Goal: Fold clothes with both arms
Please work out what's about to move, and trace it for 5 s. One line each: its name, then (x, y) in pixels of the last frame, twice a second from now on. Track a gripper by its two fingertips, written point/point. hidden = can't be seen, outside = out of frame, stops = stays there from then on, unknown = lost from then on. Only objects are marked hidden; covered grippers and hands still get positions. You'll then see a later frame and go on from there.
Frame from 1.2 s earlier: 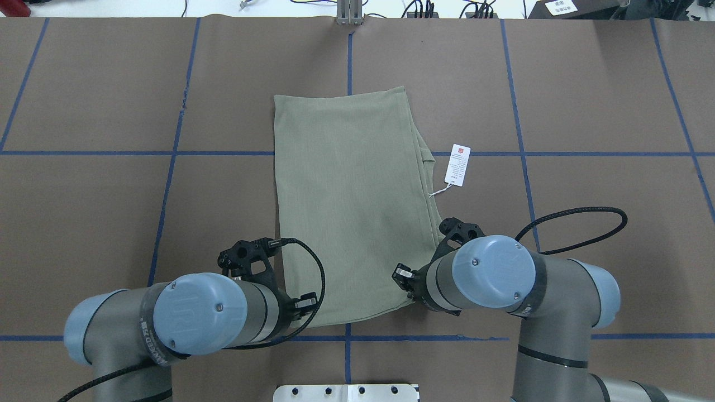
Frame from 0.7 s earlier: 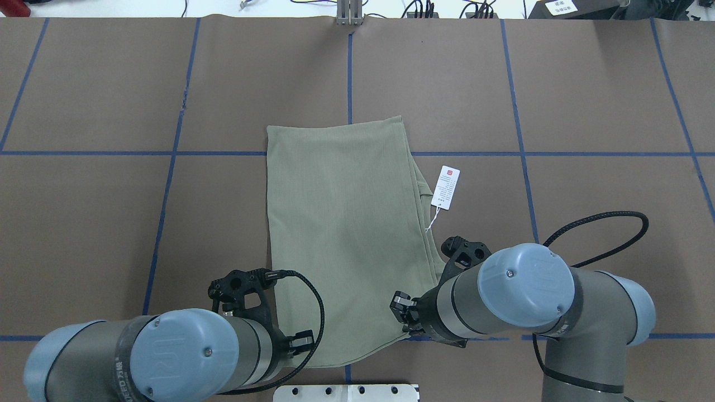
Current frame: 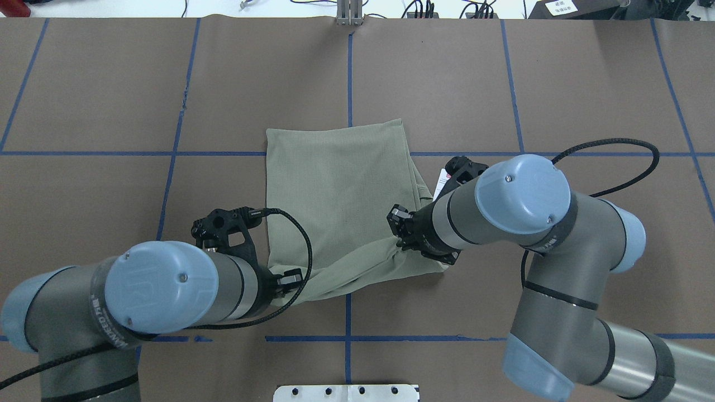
olive green garment with tag: (351, 208) (351, 199) (350, 192) (349, 187) (347, 181) stops
robot's left gripper: (280, 291)/(283, 290) (284, 230)/(286, 229) (286, 191)/(287, 190) (286, 174)/(288, 174) (276, 128)/(285, 124) (217, 83)/(254, 73) (155, 85)/(197, 81) (17, 78)/(65, 91) outside outside outside
robot's right gripper: (400, 245)/(402, 247) (391, 192)/(393, 193) (382, 166)/(384, 167) (384, 149)/(386, 151) (380, 126)/(387, 132) (396, 90)/(423, 112) (477, 59)/(514, 75) (616, 79)/(658, 81) outside outside outside

